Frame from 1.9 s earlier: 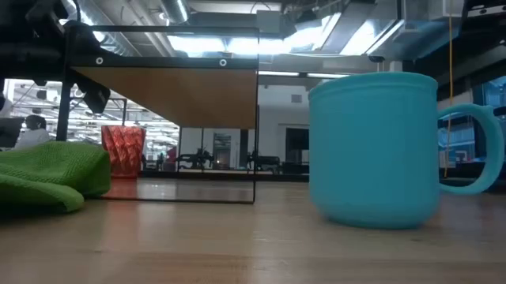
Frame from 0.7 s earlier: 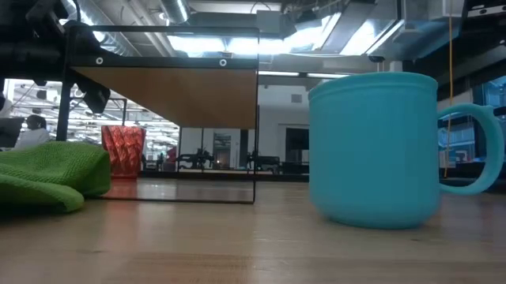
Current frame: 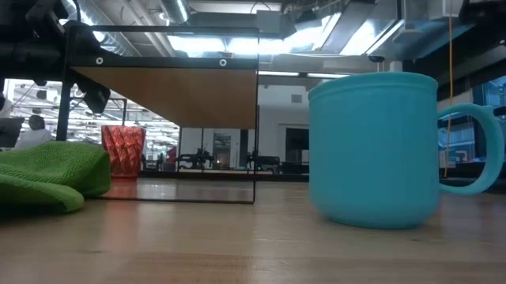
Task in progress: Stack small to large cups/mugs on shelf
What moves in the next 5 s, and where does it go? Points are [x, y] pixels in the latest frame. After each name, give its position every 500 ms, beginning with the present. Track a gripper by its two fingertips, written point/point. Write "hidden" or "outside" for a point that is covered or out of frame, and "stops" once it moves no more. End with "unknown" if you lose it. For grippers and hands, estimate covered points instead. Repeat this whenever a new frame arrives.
robot's left gripper: [134, 71]/[132, 65] [134, 71]/[132, 65] [134, 71]/[132, 65] [134, 71]/[132, 65] [134, 71]/[132, 65] [134, 71]/[132, 65] [134, 71]/[132, 65] [138, 66]/[137, 60] [139, 55]/[137, 50] [129, 11]/[126, 4] [126, 4]/outside

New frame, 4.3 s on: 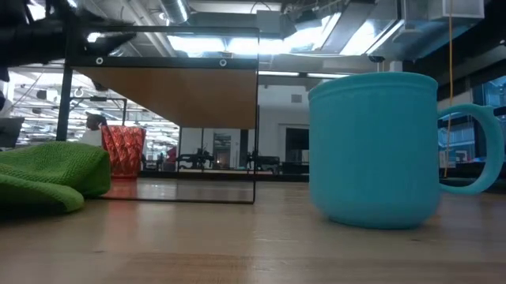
robot's left gripper: [135, 30]/[133, 24] [128, 9]/[125, 3] [124, 1]/outside [122, 2]/outside [122, 2]/outside [122, 2]/outside [123, 5]/outside [129, 16]/[127, 9] [128, 9]/[125, 3] [125, 3]/outside [125, 3]/outside
robot's right gripper: outside outside outside outside outside outside outside outside [358, 15]/[364, 20] [383, 72]/[398, 77] [392, 101]/[407, 105]

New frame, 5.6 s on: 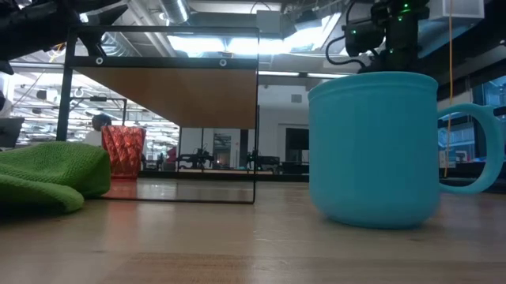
green translucent textured cup: hidden hidden [286, 62] [243, 52] [225, 41] [229, 41] [229, 45] [223, 50] [222, 58] [223, 63] [225, 66]
robot's left gripper: [126, 5]/outside [127, 7]/[124, 1] [129, 11]/[126, 5] [129, 12]/[126, 5] outside outside [124, 56]/[126, 55] [140, 50]/[142, 49] [168, 60]/[170, 59] [186, 70]/[187, 68] [198, 90]/[200, 87]
robot's right gripper: [394, 122]/[403, 122] [389, 82]/[389, 82] [296, 45]/[297, 46] [260, 43]/[260, 44] [247, 31]/[247, 31] [257, 37]/[258, 38] [253, 37]/[254, 37] [246, 39]/[247, 40] [240, 51]/[240, 52] [243, 54]/[244, 55] [244, 55]/[245, 56]

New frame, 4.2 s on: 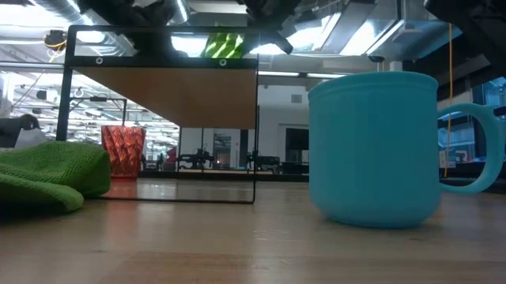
green translucent textured cup: [222, 62] [224, 65] [226, 68] [227, 70] [219, 70] stops
robot's left gripper: [185, 65]/[186, 63] [187, 79]/[189, 77] [200, 91]/[201, 89] [199, 92]/[201, 89] [196, 103]/[197, 101] [198, 104]/[199, 102] [194, 108]/[195, 106] [174, 88]/[175, 86] [127, 90]/[129, 88] [103, 87]/[101, 84] [109, 113]/[104, 114]
robot's right gripper: [241, 52]/[242, 53] [242, 53]/[243, 54] [246, 57]/[247, 58] [239, 66]/[240, 67] [231, 60]/[233, 63] [225, 55]/[228, 59] [227, 56]/[230, 59] [255, 41]/[259, 44] [262, 52]/[265, 55] [292, 53]/[304, 58] [317, 18]/[331, 26]

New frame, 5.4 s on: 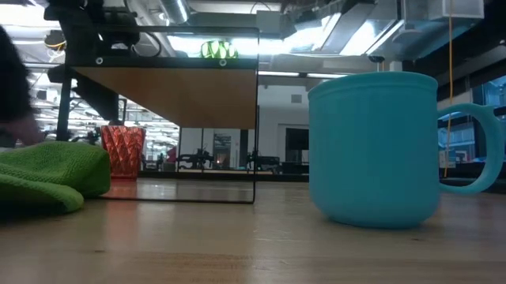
red translucent textured cup: [123, 151] [123, 151] [115, 151] [111, 90] [138, 49] [177, 38] [198, 45] [207, 54] [204, 63] stops
robot's left gripper: [117, 117]/[111, 118] [117, 131]/[111, 131] [109, 132]/[109, 132] [103, 68]/[103, 68] [129, 27]/[129, 27] [173, 15]/[173, 15] [185, 36]/[185, 36] [198, 37]/[198, 37] [195, 43]/[194, 43] [196, 49]/[195, 48] [202, 47]/[201, 46]
robot's right gripper: [326, 4]/[342, 14] [326, 4]/[341, 14] [326, 5]/[341, 14] [330, 11]/[343, 20] [336, 21]/[348, 28] [334, 32]/[343, 44] stops

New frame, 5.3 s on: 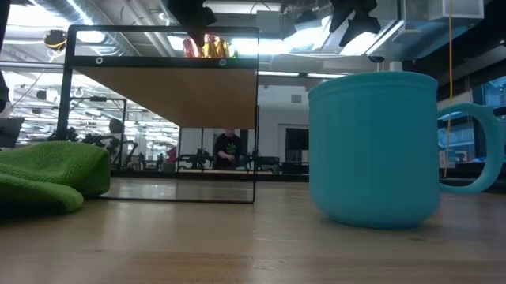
robot's left gripper: [201, 47]/[200, 46] [199, 47]/[198, 46] [201, 48]/[201, 47] [203, 50]/[201, 47] [202, 49]/[201, 46] [201, 16]/[200, 12] [166, 31]/[165, 28] [164, 66]/[164, 65] [181, 70]/[181, 70] [186, 68]/[186, 68] [178, 74]/[178, 74]

